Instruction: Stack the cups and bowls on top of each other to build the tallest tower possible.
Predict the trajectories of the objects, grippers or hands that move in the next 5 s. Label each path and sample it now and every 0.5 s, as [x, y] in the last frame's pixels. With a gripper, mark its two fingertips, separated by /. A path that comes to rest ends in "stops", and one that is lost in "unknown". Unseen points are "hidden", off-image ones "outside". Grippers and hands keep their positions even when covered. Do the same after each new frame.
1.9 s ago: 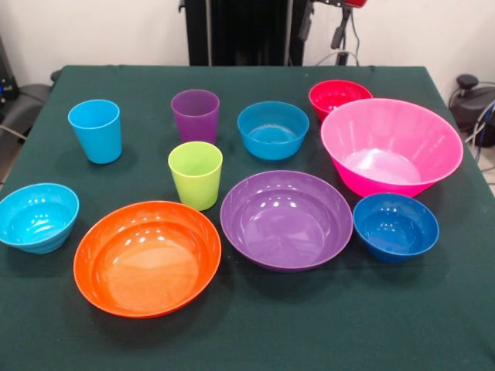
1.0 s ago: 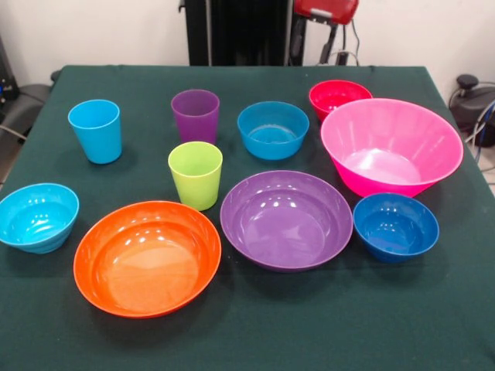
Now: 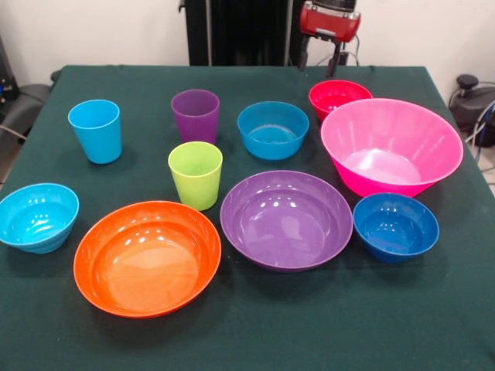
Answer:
gripper: [329, 75]/[308, 70] [342, 75]/[320, 70] [358, 67]/[335, 65] [352, 69]/[329, 66] [344, 77]/[322, 74] [341, 93]/[318, 88] [339, 104]/[318, 100] [341, 108]/[320, 104] [358, 73]/[335, 69] [367, 44]/[342, 40] [363, 46]/[338, 43]

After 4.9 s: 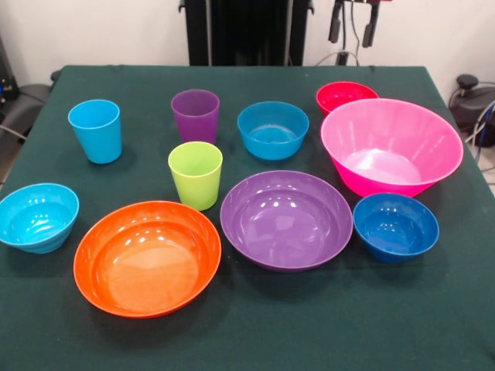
gripper: [365, 45]/[340, 41] [354, 52]/[330, 48] [338, 61]/[315, 56] [331, 74]/[309, 69] [329, 77]/[308, 72] [333, 77]/[311, 72] [334, 79]/[312, 74] [334, 80]/[313, 75] [334, 92]/[312, 87] [332, 98]/[310, 93] [333, 98]/[311, 92]

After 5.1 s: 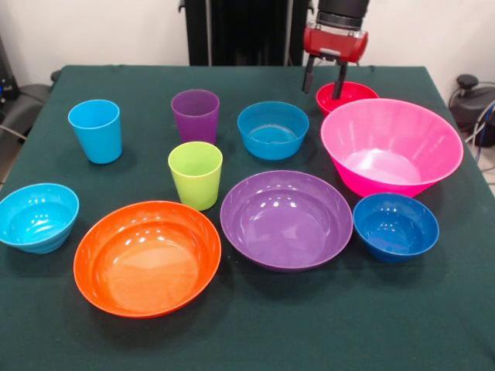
gripper: [334, 97]/[313, 92] [341, 99]/[319, 94] [338, 104]/[316, 99] [333, 103]/[310, 98] [329, 100]/[307, 95] [333, 98]/[310, 92] [319, 105]/[296, 99] [308, 111]/[285, 105] [313, 111]/[291, 105] [330, 106]/[306, 102] [336, 98]/[311, 94]

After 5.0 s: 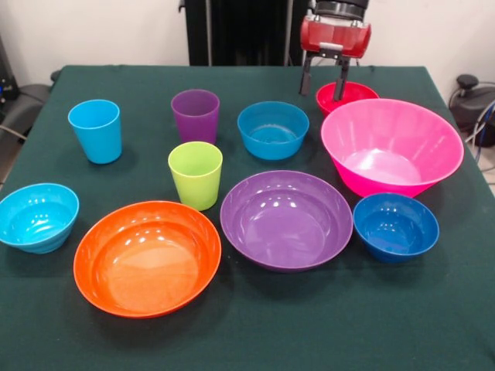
gripper: [334, 101]/[309, 97] [342, 98]/[317, 95] [342, 103]/[317, 100] [342, 103]/[318, 100] [346, 89]/[322, 86] [347, 63]/[323, 60] [342, 62]/[319, 59] [336, 73]/[315, 70] [331, 77]/[311, 74] [330, 78]/[310, 75] [337, 78]/[316, 75]

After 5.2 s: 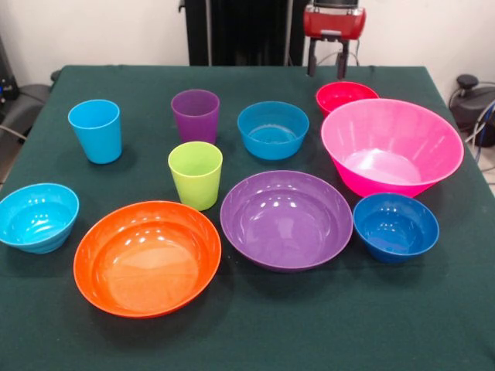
gripper: [340, 77]/[318, 74] [337, 76]/[315, 73] [335, 79]/[314, 76] [334, 88]/[314, 85] [333, 91]/[313, 88] [340, 75]/[319, 73] [345, 60]/[323, 58] [341, 64]/[319, 61] [337, 73]/[316, 70] [335, 80]/[315, 76] [335, 84]/[315, 81]

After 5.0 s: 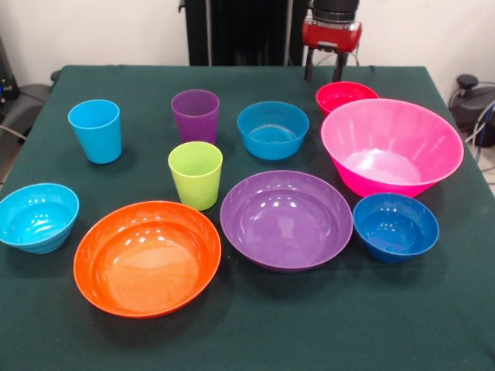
gripper: [335, 84]/[315, 81] [339, 84]/[318, 80] [347, 59]/[324, 56] [345, 50]/[321, 47] [343, 53]/[320, 49] [345, 59]/[322, 55] [348, 70]/[325, 66] [353, 64]/[329, 60] [352, 50]/[327, 46] [341, 60]/[317, 56] [339, 85]/[314, 81]

